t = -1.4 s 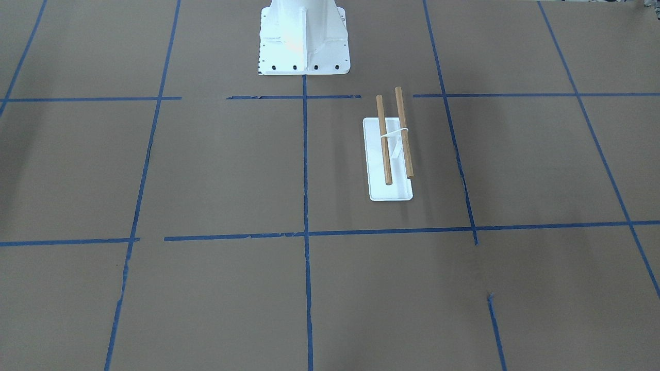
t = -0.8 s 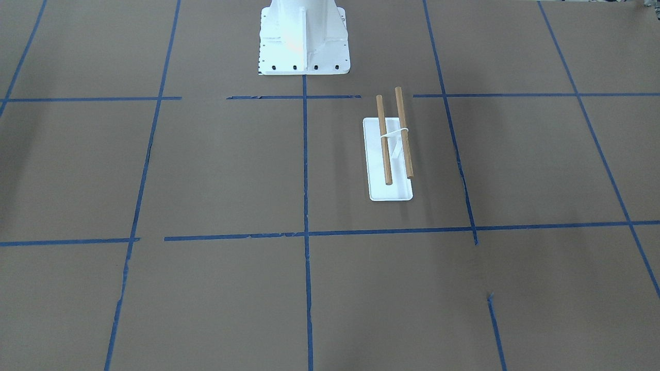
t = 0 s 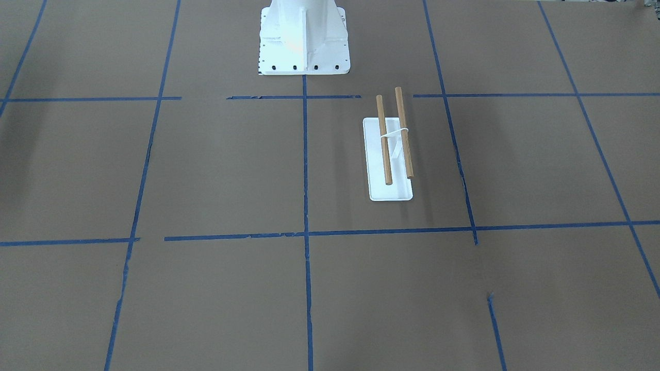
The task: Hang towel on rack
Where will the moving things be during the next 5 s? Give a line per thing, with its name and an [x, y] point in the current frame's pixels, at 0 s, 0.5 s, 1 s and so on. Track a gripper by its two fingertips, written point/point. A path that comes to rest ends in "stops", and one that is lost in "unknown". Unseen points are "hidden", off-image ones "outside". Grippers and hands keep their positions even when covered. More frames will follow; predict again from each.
purple towel: hidden hidden hidden hidden hidden hidden [4, 262] [57, 253] [148, 238] [205, 217] [242, 193]
robot's left gripper: outside outside outside outside outside outside outside [647, 180]/[601, 161] [523, 173]/[487, 163] [415, 157]/[384, 161] [368, 156]/[344, 172]
robot's right gripper: outside outside outside outside outside outside outside [23, 259]/[20, 261] [141, 227]/[139, 228] [211, 186]/[210, 188] [243, 151]/[241, 153]

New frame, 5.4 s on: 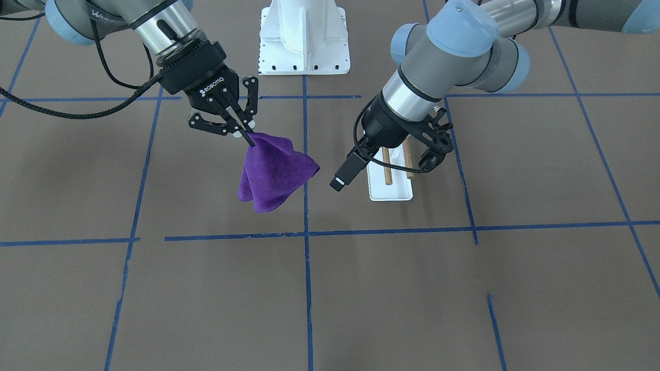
purple towel: [274, 171] [277, 170] [277, 170] [276, 169] [275, 168] [275, 168] [276, 168] [284, 171] [305, 183] [329, 181] [354, 169]
robot's left gripper: [354, 163]/[335, 187] [340, 160]/[324, 186] [328, 152]/[312, 178] [322, 153]/[309, 175] [316, 159]/[309, 170] [314, 162]/[311, 167] [313, 164]/[312, 164] [312, 163]/[311, 163] [316, 161]/[316, 161] [346, 134]/[346, 134] [388, 128]/[388, 128]
robot's right gripper: [259, 142]/[258, 143] [264, 139]/[263, 140] [266, 139]/[264, 140] [266, 139]/[265, 140] [267, 138]/[265, 139] [267, 137]/[265, 139] [267, 137]/[265, 139] [261, 141]/[254, 146] [248, 138]/[209, 158] [200, 162]/[154, 177] [124, 192]/[74, 212]

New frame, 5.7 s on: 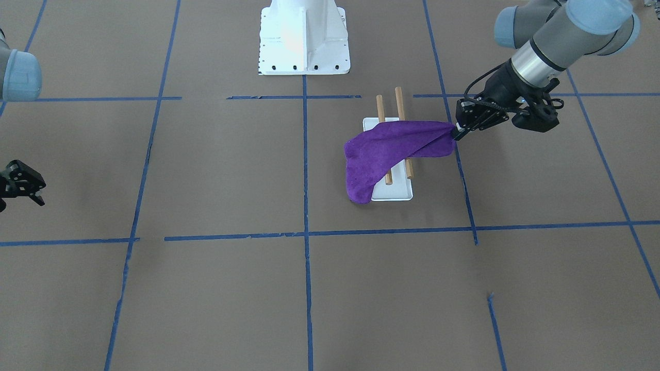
purple towel: [391, 153] [400, 149] [404, 148] [398, 149] [392, 150] stops
robot's left gripper: [457, 138]/[457, 138] [474, 150]/[473, 150] [484, 160]/[479, 160] [518, 164]/[487, 159] [605, 168]/[564, 158] outside/[634, 139] outside/[648, 123] outside/[653, 116] outside/[658, 114] stops
robot's right gripper: [36, 204]/outside [24, 205]/outside [15, 205]/outside outside outside outside stops

